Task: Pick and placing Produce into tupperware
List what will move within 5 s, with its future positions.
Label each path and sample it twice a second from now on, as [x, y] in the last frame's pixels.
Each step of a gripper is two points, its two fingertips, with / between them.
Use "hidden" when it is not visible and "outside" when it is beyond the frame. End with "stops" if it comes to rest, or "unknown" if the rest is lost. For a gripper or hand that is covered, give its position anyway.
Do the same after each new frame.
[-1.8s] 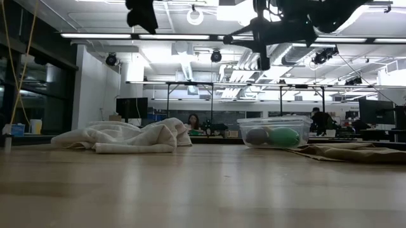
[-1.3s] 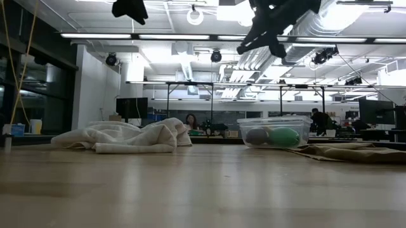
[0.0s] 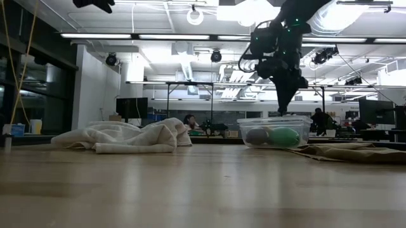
robot's left gripper: [106, 9]/[109, 3] [131, 12]/[133, 4] [140, 24]/[142, 16] [135, 31]/[137, 22] [133, 29]/[134, 20] [122, 41]/[122, 33] [118, 58]/[118, 50] [115, 71]/[115, 63] [111, 87]/[112, 80] stops
robot's right gripper: [281, 106]/[283, 107] [278, 106]/[280, 107] [282, 106]/[285, 107] [283, 102]/[287, 105] [285, 80]/[290, 84] [285, 49]/[290, 55] [288, 3]/[290, 13] outside outside outside [321, 8]/[318, 17]

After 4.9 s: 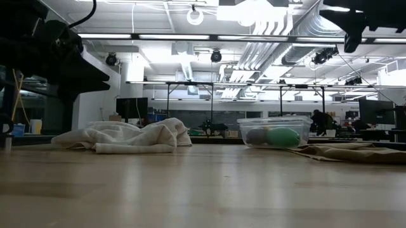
robot's left gripper: [110, 88]/[111, 82] [110, 77]/[108, 69] [109, 76]/[107, 68] [109, 76]/[107, 68] [104, 76]/[99, 67] [105, 68]/[100, 60] [104, 66]/[99, 58] [104, 78]/[98, 69] [107, 79]/[104, 71] stops
robot's right gripper: [322, 2]/[318, 11] [318, 24]/[316, 31] [325, 12]/[320, 21] [328, 7]/[322, 15] [321, 29]/[317, 35] [321, 30]/[317, 35] [319, 50]/[317, 53] [320, 66]/[319, 66] stops

